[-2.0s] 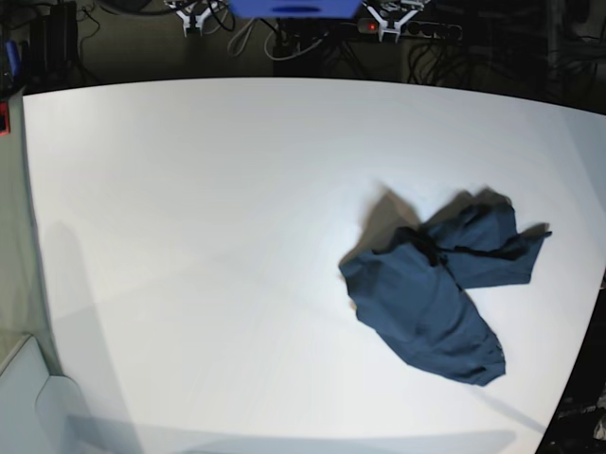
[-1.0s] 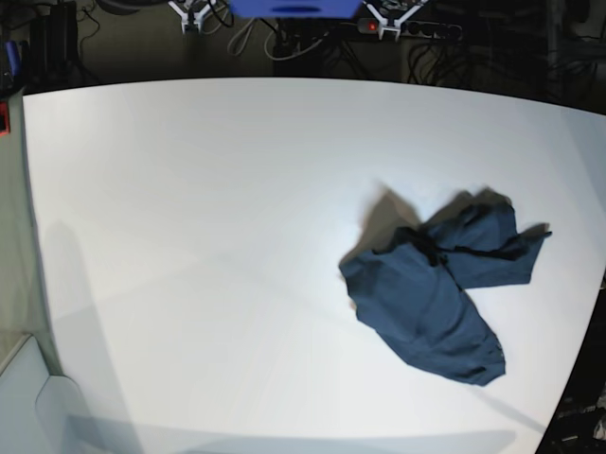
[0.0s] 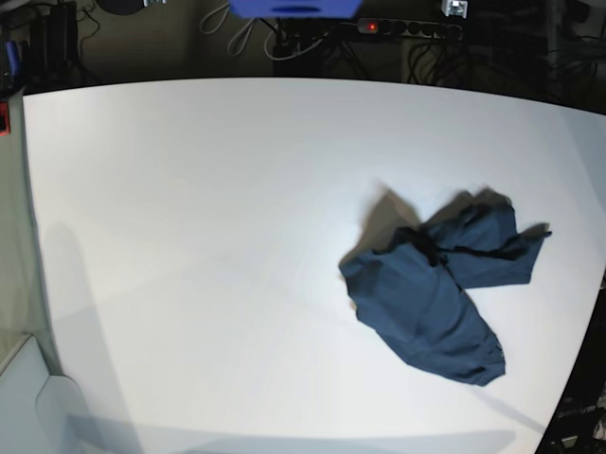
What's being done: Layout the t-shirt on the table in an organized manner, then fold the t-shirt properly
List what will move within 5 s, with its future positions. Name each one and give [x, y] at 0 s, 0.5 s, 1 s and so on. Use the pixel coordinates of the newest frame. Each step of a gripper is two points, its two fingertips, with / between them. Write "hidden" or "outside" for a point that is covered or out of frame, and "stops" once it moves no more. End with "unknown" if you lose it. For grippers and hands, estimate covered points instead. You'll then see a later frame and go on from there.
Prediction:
robot's left gripper: outside [444, 21]/[443, 21] [479, 73]/[479, 73] [488, 136]/[488, 137] [552, 197]/[552, 197] [559, 199]/[537, 216] [549, 212]/[527, 225] [552, 199]/[529, 211] [556, 194]/[532, 205] [552, 186]/[528, 197] [552, 187]/[528, 198]
robot's right gripper: outside [148, 8]/[147, 9] [139, 64]/[138, 64] [171, 167]/[169, 167] [237, 195]/[211, 202] [265, 201]/[236, 210] [307, 228]/[279, 238] [381, 225]/[357, 240] [408, 234]/[386, 251] [409, 255]/[388, 272] [394, 283]/[391, 285]

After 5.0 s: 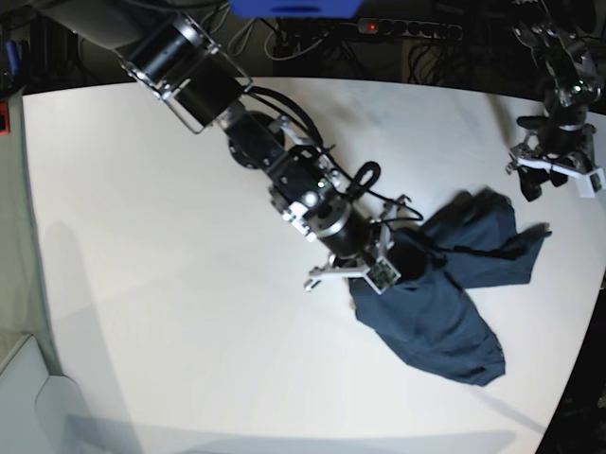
dark blue t-shirt: [441, 289] [385, 318] [329, 346] [263, 371] [213, 336] [317, 312] [349, 271] [354, 265] stops
robot's left gripper: [552, 187]/[528, 198] [558, 191]/[533, 201] [565, 199]/[537, 208] [572, 205]/[544, 212] [574, 206]/[546, 214] [575, 212]/[547, 220] [574, 209]/[545, 217] [495, 226]/[463, 230] [359, 226]/[319, 225] [325, 198]/[286, 195] [304, 200]/[303, 200]
robot's right gripper: [394, 283]/[391, 285] [349, 442]/[345, 444] outside outside outside outside [454, 437]/outside [287, 336]/[263, 344] [226, 281]/[202, 286] [200, 278]/[176, 281] [200, 270]/[176, 275]

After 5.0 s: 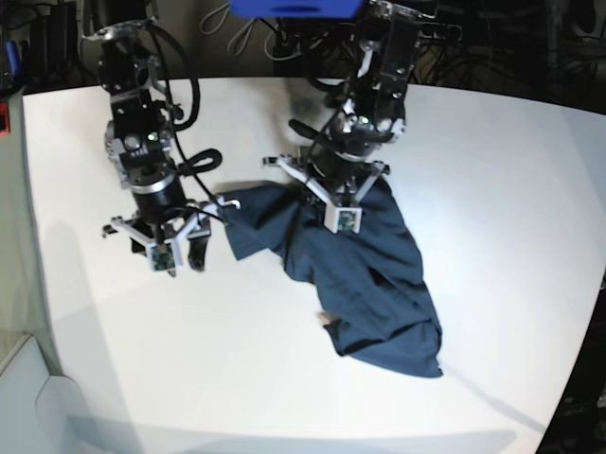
dark blue t-shirt: [353, 267] [355, 270] [412, 235] [452, 201] [452, 201] [453, 199] [456, 190] [417, 194] stops
robot's left gripper: [304, 200]/[303, 200] [360, 211]/[359, 211] [587, 165]/[587, 166] [594, 130]/[594, 131] [588, 139]/[587, 140] [601, 122]/[600, 122] outside outside [565, 195]/[562, 200] [480, 184]/[474, 190] [513, 175]/[506, 180]
robot's right gripper: [200, 270]/[176, 275] [196, 270]/[173, 274] [202, 269]/[178, 273] [279, 209]/[257, 219] [335, 155]/[302, 177] [330, 161]/[322, 166] [304, 158]/[302, 159] [246, 128]/[244, 128] [241, 140]/[211, 153] [268, 240]/[237, 256] [350, 290]/[313, 313]

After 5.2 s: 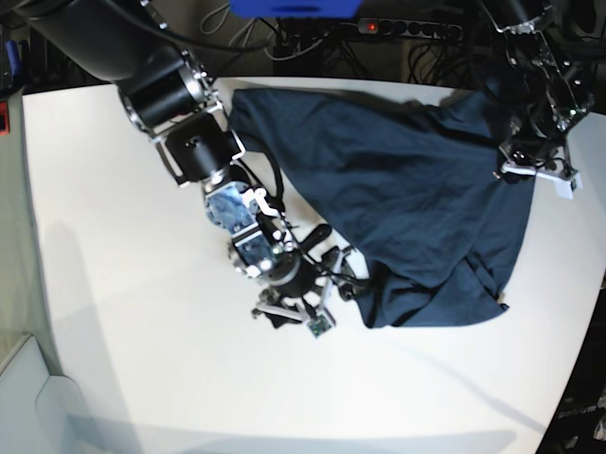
dark blue t-shirt: [415, 192] [415, 192] [414, 192] [427, 181] [449, 166] [446, 166] [445, 166] [443, 166] [427, 174] [408, 183] [388, 192]
robot's left gripper: [513, 174]/[506, 179] [514, 171]/[507, 176] [513, 170]/[506, 176] [524, 151]/[516, 154] [549, 163]/[542, 167] [502, 168]/[493, 170] [511, 190]/[501, 192] [486, 222]/[478, 226] [418, 210]/[409, 212] [423, 207]/[414, 208] [454, 190]/[445, 192]
robot's right gripper: [348, 299]/[313, 321] [364, 304]/[333, 322] [368, 307]/[337, 326] [386, 275]/[359, 298] [391, 269]/[364, 292] [421, 246]/[398, 275] [423, 265]/[396, 291] [381, 269]/[353, 292] [364, 280]/[335, 301] [353, 294]/[351, 295] [297, 360]/[295, 361]

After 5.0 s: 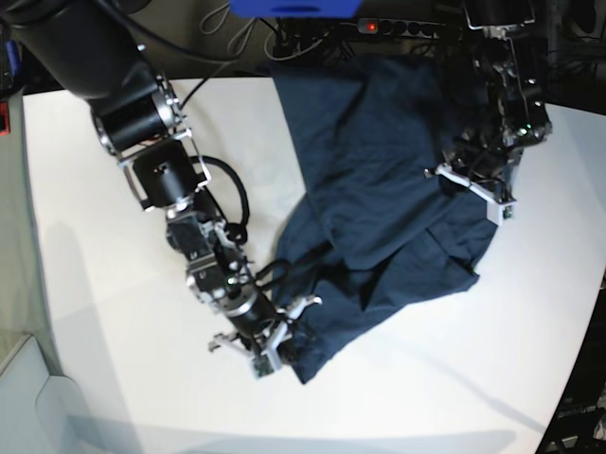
dark blue t-shirt: [388, 192] [375, 192] [374, 192] [374, 192] [374, 192] [374, 192] [374, 192] [374, 192] [373, 192] [370, 193] [380, 199]
robot's left gripper: [454, 190]/[445, 192] [456, 205]/[447, 207] [456, 209]/[447, 211] [455, 271]/[446, 273] [416, 279]/[408, 282] [420, 272]/[398, 279] [428, 290]/[399, 297] [438, 270]/[412, 280] [423, 284]/[404, 292] [410, 297]/[409, 298] [472, 346]/[472, 347]
robot's right gripper: [297, 360]/[295, 361] [243, 384]/[240, 385] [242, 363]/[210, 372] [304, 233]/[275, 242] [313, 219]/[283, 230] [308, 213]/[278, 223] [307, 212]/[278, 222] [307, 214]/[278, 224] [304, 213]/[275, 223] [296, 216]/[274, 224] [290, 217]/[277, 221]

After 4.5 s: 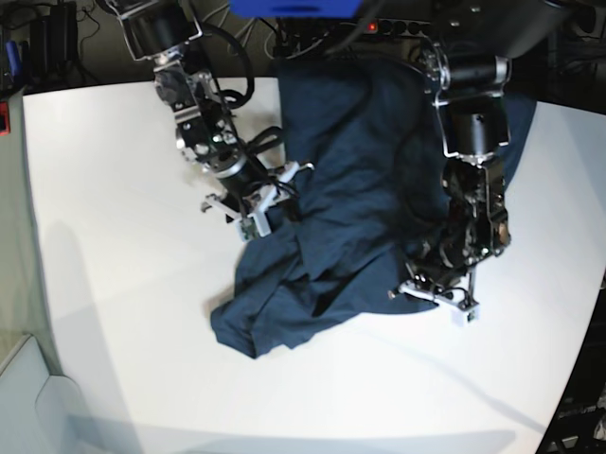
dark blue t-shirt: [370, 193] [380, 199] [389, 203] [396, 203] [400, 204] [392, 207] [385, 210] [379, 213] [379, 213] [386, 217] [391, 209]
robot's left gripper: [410, 297]/[409, 298] [472, 346]/[472, 347] [542, 334]/[541, 335] [549, 306]/[528, 337] [480, 248]/[476, 254] [483, 224]/[478, 230] [498, 228]/[494, 235] [489, 242]/[483, 248] [437, 194]/[431, 198] [463, 177]/[457, 181] [496, 237]/[491, 242]
robot's right gripper: [296, 216]/[274, 224] [290, 217]/[277, 221] [290, 214]/[277, 218] [291, 214]/[278, 218] [270, 222]/[257, 228] [289, 215]/[276, 221] [245, 220]/[233, 225] [181, 264]/[169, 269] [216, 276]/[202, 281] [264, 260]/[252, 266] [245, 199]/[234, 208]

